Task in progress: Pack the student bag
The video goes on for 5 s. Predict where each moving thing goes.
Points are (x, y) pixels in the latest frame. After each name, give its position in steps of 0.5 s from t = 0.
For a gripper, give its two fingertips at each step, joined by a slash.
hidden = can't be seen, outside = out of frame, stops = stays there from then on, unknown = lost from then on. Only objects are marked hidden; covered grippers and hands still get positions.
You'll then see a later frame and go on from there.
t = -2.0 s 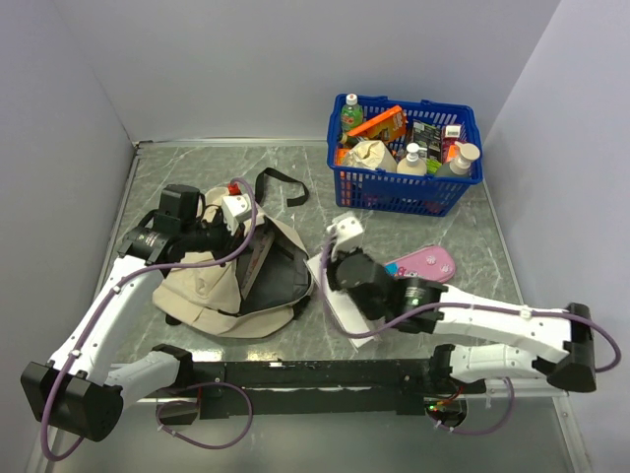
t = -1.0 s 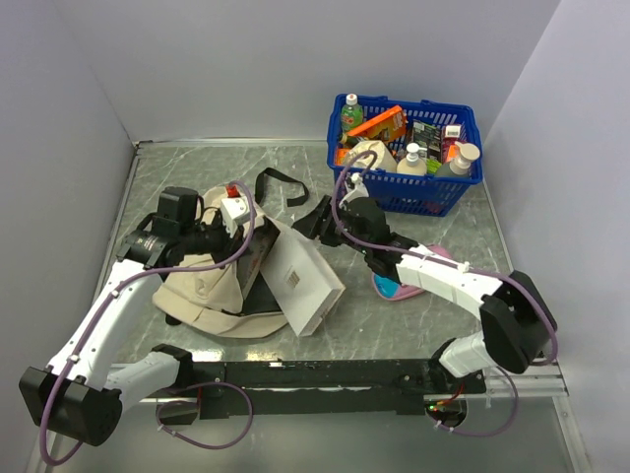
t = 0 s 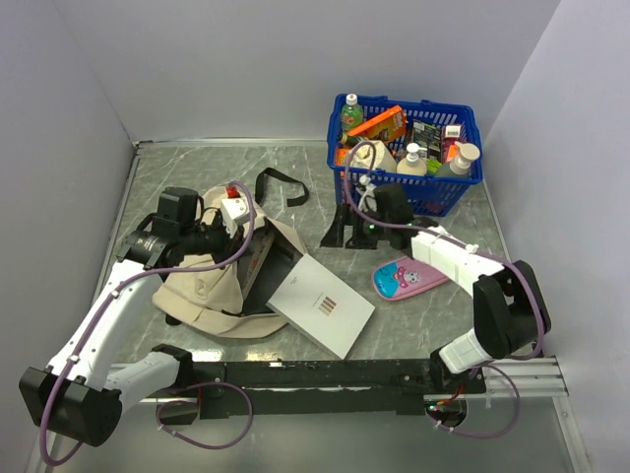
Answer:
white book: (321, 306) (321, 306) (321, 306) (320, 309) (319, 311) (309, 308) (307, 306) (308, 314) (306, 326) (306, 331) (301, 324)
robot's right gripper: (322, 243)/(344, 245) (334, 278)/(348, 277) (336, 274)/(338, 274) (328, 280)/(334, 279) (328, 285)/(334, 283) (327, 280)/(327, 280) (321, 263)/(321, 263) (315, 283)/(337, 288) (316, 288)/(336, 291) (313, 302)/(325, 307) (313, 300)/(317, 304)

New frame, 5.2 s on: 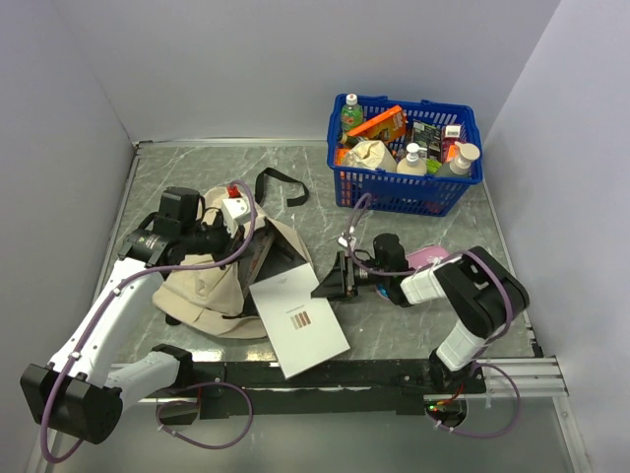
white book: (299, 320) (292, 277) (281, 267) (270, 259) (257, 262) (255, 272) (256, 278) (256, 278) (256, 278) hidden hidden
robot's left gripper: (254, 252)/(254, 252) (252, 251)/(253, 251) (262, 248)/(262, 248) (265, 248)/(265, 248) (264, 247)/(264, 247) (267, 249)/(267, 249) stops
robot's right gripper: (313, 293)/(316, 297) (302, 249)/(306, 255) (289, 241)/(298, 248) (289, 231)/(300, 237) (268, 227)/(280, 232) (264, 249)/(278, 253) (276, 285)/(297, 285) (292, 289)/(298, 288) (296, 291)/(296, 291) (253, 277)/(253, 277) (258, 274)/(270, 275)

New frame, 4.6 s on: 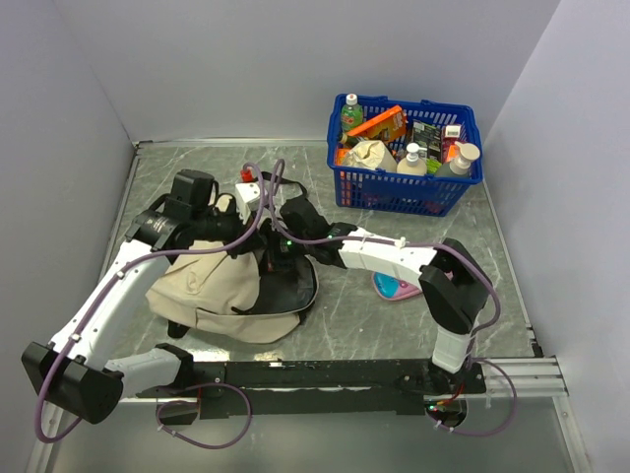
robot's left gripper: (268, 245)/(268, 245) (269, 247)/(269, 248) (271, 244)/(276, 254) (231, 218)/(247, 242) (220, 252)/(230, 283) (223, 268)/(226, 275) (221, 269)/(227, 287) (222, 268)/(223, 303) (244, 296)/(236, 330) (245, 300)/(245, 302) (243, 311)/(243, 311)
robot's right gripper: (248, 276)/(248, 276) (275, 264)/(296, 265) (293, 294)/(311, 284) (270, 330)/(284, 303) (254, 347)/(258, 314) (240, 347)/(241, 320) (238, 334)/(238, 332) (247, 299)/(247, 299) (250, 288)/(250, 288) (251, 290)/(251, 290) (280, 286)/(280, 286)

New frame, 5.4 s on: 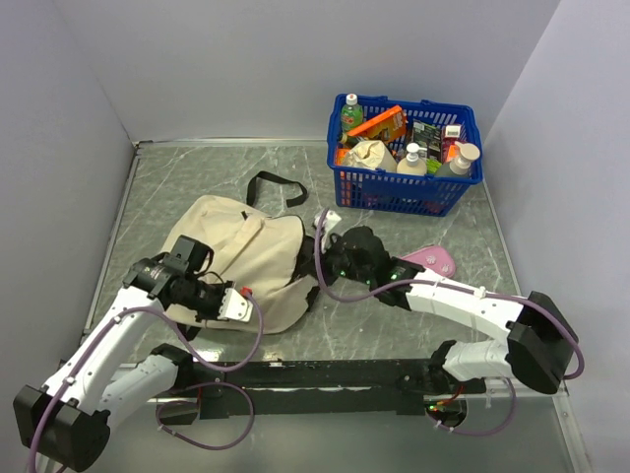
beige backpack: (239, 265) (233, 259) (239, 252) (246, 250) (245, 251) (242, 252) (240, 252) (238, 255) stops
robot's left gripper: (237, 315)/(237, 315) (221, 320)/(221, 320) (220, 269)/(223, 304) (262, 270)/(261, 306) (272, 233)/(286, 263) (287, 245)/(299, 270) (298, 268)/(301, 276) (314, 254)/(314, 254) (309, 238)/(310, 242) (282, 268)/(286, 292) (290, 274)/(293, 297)
robot's right gripper: (303, 266)/(303, 266) (316, 234)/(316, 234) (318, 260)/(318, 260) (302, 274)/(302, 274) (299, 280)/(299, 280) (292, 288)/(292, 288) (292, 289)/(292, 289) (285, 289)/(285, 289) (260, 294)/(260, 294) (260, 297)/(260, 297) (259, 304)/(259, 304)

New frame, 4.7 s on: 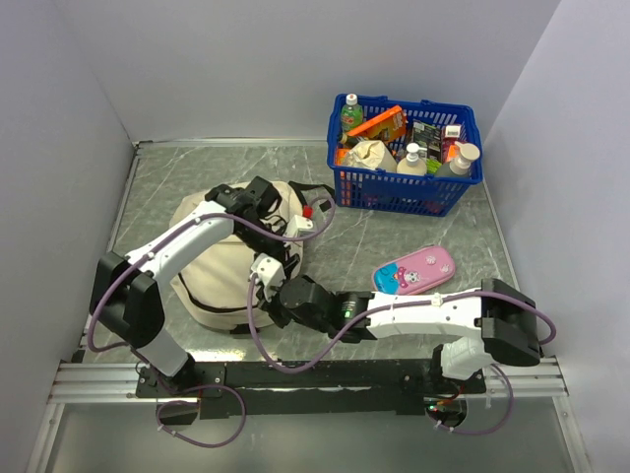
robot's left gripper: (285, 272)/(288, 296) (292, 275)/(295, 298) (287, 281)/(290, 306) (288, 301)/(290, 314) (300, 278)/(300, 278) (278, 233)/(278, 234) (252, 240)/(253, 262) (272, 282)/(260, 311) (280, 289)/(265, 316) (281, 304)/(270, 321) (279, 306)/(279, 306)
robot's right gripper: (259, 300)/(259, 300) (258, 305)/(258, 305) (255, 310)/(255, 310) (255, 307)/(255, 307) (263, 300)/(263, 300) (247, 318)/(266, 287) (283, 267)/(307, 256) (271, 281)/(290, 279) (267, 276)/(283, 277) (268, 274)/(280, 275) (272, 274)/(272, 274)

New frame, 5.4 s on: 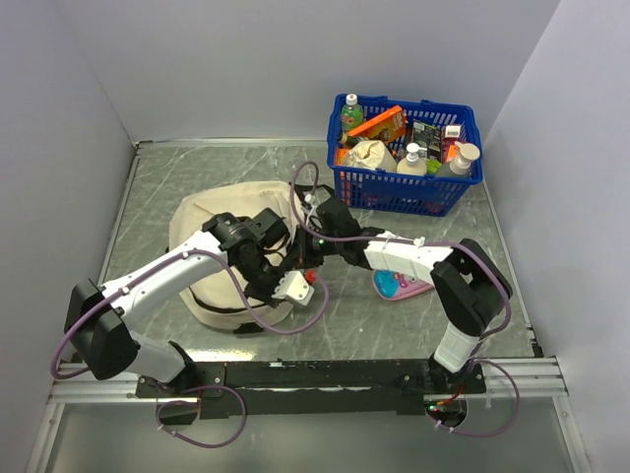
beige backpack: (237, 256) (240, 248) (244, 244) stops
pink and blue pencil case: (414, 272) (414, 272) (414, 272) (414, 272) (414, 272) (414, 272) (414, 270) (414, 267) (406, 262) (387, 258) (375, 264)
robot's left gripper: (276, 307)/(276, 307) (274, 303)/(274, 303) (251, 316)/(251, 316) (255, 296)/(243, 330) (265, 229)/(277, 263) (262, 246)/(275, 279) (279, 217)/(293, 252) (307, 207)/(319, 240) (342, 214)/(355, 240) (334, 222)/(346, 250) (287, 244)/(298, 277)
robot's right gripper: (282, 266)/(282, 266) (294, 244)/(294, 244) (303, 221)/(303, 221) (300, 226)/(300, 226) (284, 220)/(294, 225) (351, 216)/(379, 229) (397, 272)/(419, 296) (407, 272)/(422, 299) (406, 263)/(414, 278) (392, 263)/(397, 267) (382, 260)/(386, 263)

